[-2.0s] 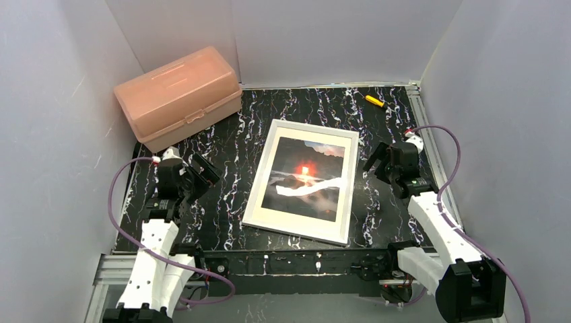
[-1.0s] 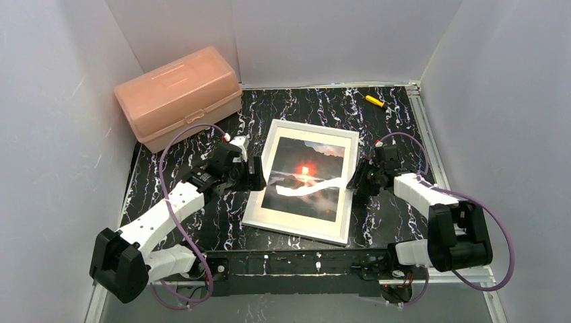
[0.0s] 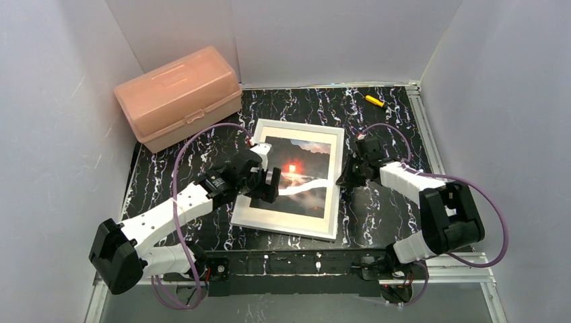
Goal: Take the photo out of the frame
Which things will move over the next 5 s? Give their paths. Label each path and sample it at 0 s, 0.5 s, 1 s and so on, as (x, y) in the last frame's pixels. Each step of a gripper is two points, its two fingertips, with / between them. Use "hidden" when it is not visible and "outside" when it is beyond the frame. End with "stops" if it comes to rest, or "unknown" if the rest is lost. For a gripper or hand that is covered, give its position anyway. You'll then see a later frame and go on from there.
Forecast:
robot's left gripper: (258, 187)/(279, 193) (249, 187)/(273, 193) (228, 184)/(248, 180) (228, 197)/(244, 190) (232, 199)/(242, 194) (229, 197)/(245, 189) (260, 185)/(283, 189) (274, 195)/(297, 208) (258, 194)/(284, 203) (263, 197)/(288, 206) (268, 201)/(292, 211)
robot's right gripper: (338, 182)/(339, 183) (326, 174)/(330, 175) (327, 176)/(341, 180) (326, 191)/(340, 195) (325, 189)/(335, 192) (328, 189)/(332, 190) (324, 178)/(324, 178) (323, 178)/(336, 181) (321, 166)/(344, 171) (323, 171)/(343, 175) (320, 179)/(333, 181)

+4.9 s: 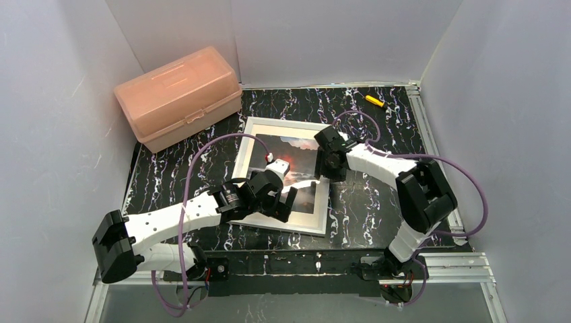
white picture frame with sunset photo: (283, 174) (282, 174) (279, 174) (276, 173) (273, 173) stops
robot's left gripper: (268, 201)/(292, 211) (268, 202)/(292, 212) (270, 201)/(294, 213) (293, 216)/(314, 235) (292, 223)/(314, 242) (300, 226)/(320, 247) (287, 228)/(308, 247) (280, 222)/(303, 236) (279, 223)/(302, 238) (287, 222)/(309, 239) (295, 224)/(311, 246)
robot's right gripper: (319, 177)/(333, 179) (323, 180)/(329, 181) (320, 179)/(325, 180) (319, 180)/(323, 181) (318, 180)/(322, 181) (316, 174)/(316, 174) (313, 173)/(327, 176) (313, 179)/(327, 180) (311, 181)/(324, 183) (315, 182)/(317, 182) (313, 181)/(317, 182)

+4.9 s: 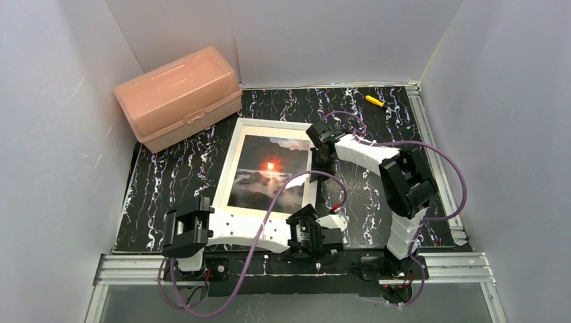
white picture frame with sunset photo: (269, 173) (269, 174) (265, 174) (261, 173) (259, 166) (257, 165) (256, 166) (261, 164) (272, 158) (284, 154) (296, 156)
robot's left gripper: (295, 225)/(312, 247) (293, 222)/(309, 244) (296, 217)/(310, 238) (300, 212)/(309, 225) (300, 211)/(303, 216) (300, 209)/(304, 213) (297, 209)/(301, 213) (297, 210)/(310, 222) (286, 207)/(312, 224) (251, 193)/(272, 198) (255, 186)/(255, 186)
robot's right gripper: (313, 181)/(316, 181) (313, 180)/(317, 180) (310, 177)/(314, 178) (307, 176)/(310, 177) (298, 170)/(317, 173) (297, 170)/(315, 179) (296, 171)/(303, 177) (300, 171)/(305, 175) (305, 153)/(311, 156) (316, 149)/(322, 152) (326, 140)/(333, 141)

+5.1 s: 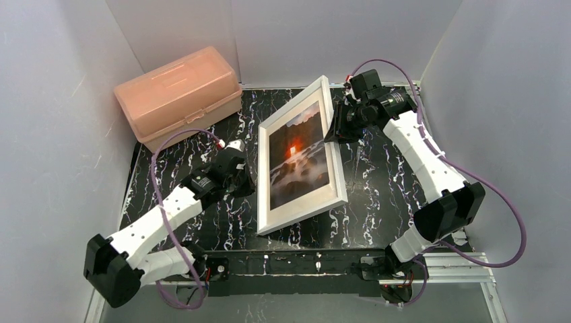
white picture frame with sunset photo: (299, 156) (310, 153) (316, 154) (315, 153) (309, 153) (306, 152) (302, 152) (298, 152) (294, 152) (290, 154) (286, 166)
robot's left gripper: (257, 188)/(257, 188) (268, 192)/(268, 192) (285, 188)/(285, 188) (292, 182)/(292, 182) (295, 181)/(295, 181) (279, 181)/(293, 176) (264, 163)/(285, 156) (276, 163)/(293, 153) (249, 136)/(266, 117) (258, 133)/(274, 110) (257, 138)/(270, 117)
robot's right gripper: (326, 139)/(334, 141) (327, 128)/(335, 129) (328, 129)/(335, 131) (312, 127)/(327, 130) (304, 137)/(317, 140) (299, 138)/(311, 141) (292, 138)/(304, 141) (285, 137)/(297, 139) (282, 139)/(293, 141) (280, 140)/(292, 142) (274, 148)/(291, 149)

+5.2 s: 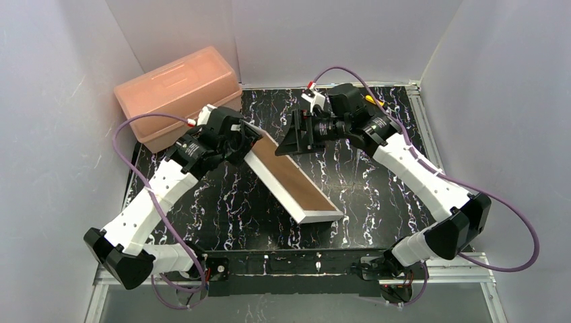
white picture frame with sunset photo: (285, 172) (275, 181) (281, 184) (288, 186) (294, 184) (295, 185) (294, 184) (293, 182) (293, 178) stops
robot's left gripper: (252, 150)/(261, 135) (243, 174)/(246, 169) (248, 186)/(252, 180) (248, 185)/(252, 179) (253, 184)/(257, 177) (249, 189)/(258, 177) (242, 187)/(255, 173) (245, 170)/(257, 158) (245, 165)/(259, 153) (231, 169)/(248, 157) (229, 178)/(247, 168)
robot's right gripper: (276, 152)/(292, 152) (286, 148)/(303, 146) (297, 169)/(318, 167) (325, 167)/(346, 171) (333, 182)/(353, 189) (334, 185)/(355, 191) (329, 186)/(348, 192) (325, 190)/(344, 195) (327, 189)/(348, 194) (351, 158)/(369, 162) (354, 160)/(369, 165)

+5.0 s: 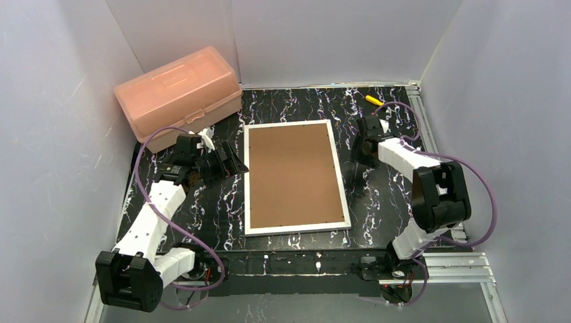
clear-handled screwdriver: (357, 164) (357, 164) (356, 162) (352, 155) (315, 158) (285, 167) (256, 176) (248, 181) (250, 185) stops
robot's left gripper: (229, 179)/(247, 168) (234, 188)/(251, 180) (232, 191)/(250, 187) (235, 192)/(253, 189) (242, 192)/(256, 192) (250, 196)/(259, 199) (250, 195)/(256, 196) stops
robot's right gripper: (354, 160)/(368, 165) (356, 157)/(368, 161) (355, 153)/(360, 154) (352, 143)/(354, 143) (290, 170)/(291, 170) (257, 171)/(259, 171) (250, 170)/(251, 170) (249, 175)/(250, 175) (254, 177)/(265, 176) (276, 175)/(298, 168) (297, 171)/(313, 165)

